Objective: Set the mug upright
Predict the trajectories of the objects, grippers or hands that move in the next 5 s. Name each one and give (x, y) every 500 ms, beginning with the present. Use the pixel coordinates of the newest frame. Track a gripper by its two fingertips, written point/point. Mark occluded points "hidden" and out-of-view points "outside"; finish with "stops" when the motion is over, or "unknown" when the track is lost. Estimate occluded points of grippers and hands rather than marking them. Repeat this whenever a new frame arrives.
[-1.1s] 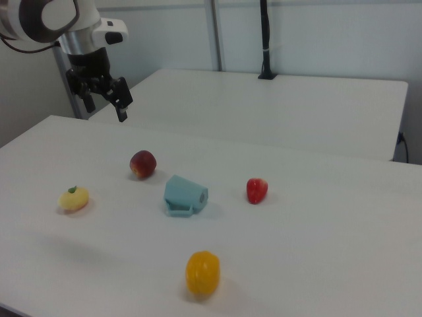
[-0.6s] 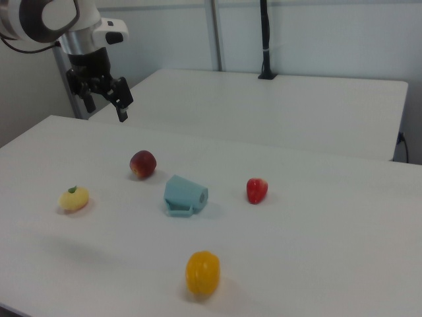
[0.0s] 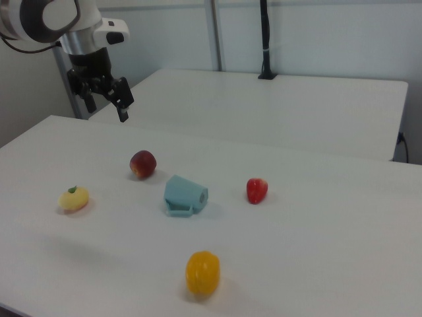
gripper: (124, 120)/(95, 112) (124, 120)/(95, 112) (124, 121)/(95, 113) (124, 121)/(95, 113) (128, 119)/(99, 111) (154, 132)/(129, 133) (169, 152)/(150, 155) (181, 168)/(164, 172) (187, 180)/(171, 187) (196, 185)/(183, 195) (197, 191)/(192, 195)

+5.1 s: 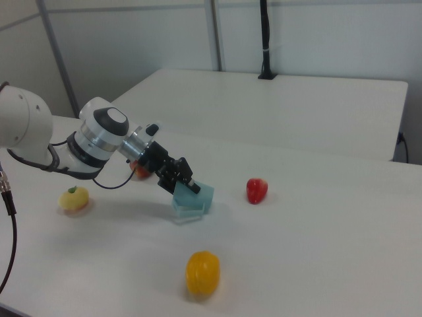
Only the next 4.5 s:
light blue mug: (192, 199) (168, 206) (144, 214) (120, 221) (120, 219) (121, 217) stops
gripper: (198, 191)/(195, 194) (183, 194)/(180, 195) (135, 215)/(132, 214) (134, 226)/(131, 226) (139, 225)/(135, 224) (146, 199)/(118, 194) (114, 151)/(84, 146) (101, 128)/(73, 121) (127, 120)/(96, 113) (126, 119)/(96, 111)

